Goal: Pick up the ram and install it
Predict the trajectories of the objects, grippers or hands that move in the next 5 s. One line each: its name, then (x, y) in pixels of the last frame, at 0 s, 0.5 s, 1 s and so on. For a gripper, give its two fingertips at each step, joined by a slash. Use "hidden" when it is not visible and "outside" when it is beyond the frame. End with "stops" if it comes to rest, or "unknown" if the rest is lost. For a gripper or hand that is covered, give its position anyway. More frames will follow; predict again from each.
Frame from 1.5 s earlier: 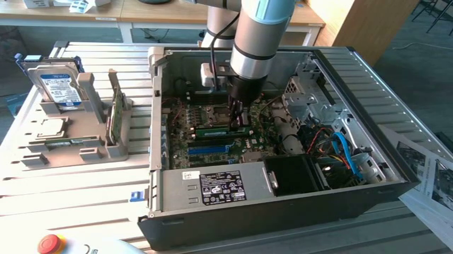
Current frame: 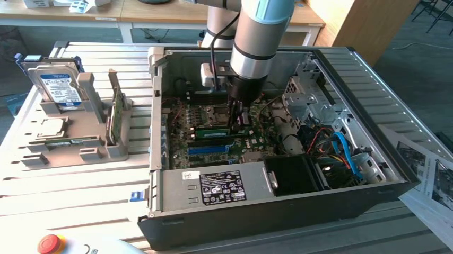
gripper: (231, 127)/(232, 134) (231, 127)/(232, 134) (231, 127)/(232, 134) (231, 127)/(232, 134) (231, 125)/(233, 132) (232, 122)/(233, 129) (232, 118)/(234, 125) (233, 114)/(235, 121) (234, 111)/(235, 118) (234, 107)/(236, 114) (235, 103)/(237, 110)

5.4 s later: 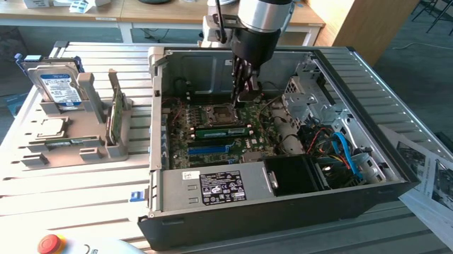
gripper: (235, 100)/(237, 108) (236, 98)/(238, 105) (236, 95)/(238, 102) (237, 92)/(239, 99) stops

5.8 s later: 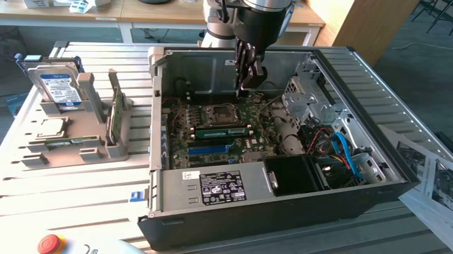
gripper: (239, 90)/(241, 97) (239, 91)/(240, 96) (240, 93)/(240, 93) (240, 93)/(240, 93) (240, 93)/(240, 93) (241, 94)/(241, 94) (244, 96)/(244, 96) (245, 96)/(245, 97) (246, 96)/(247, 96) stops

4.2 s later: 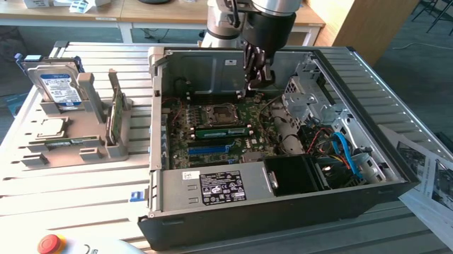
gripper: (247, 96)/(247, 96) (249, 96)/(249, 96) (249, 96)/(249, 96) (252, 95)/(252, 96) (257, 95)/(257, 96) (257, 95)/(257, 96) (256, 97)/(256, 98) (256, 100)/(256, 100) (255, 103)/(255, 103) (254, 106)/(254, 106) (253, 109)/(253, 109)

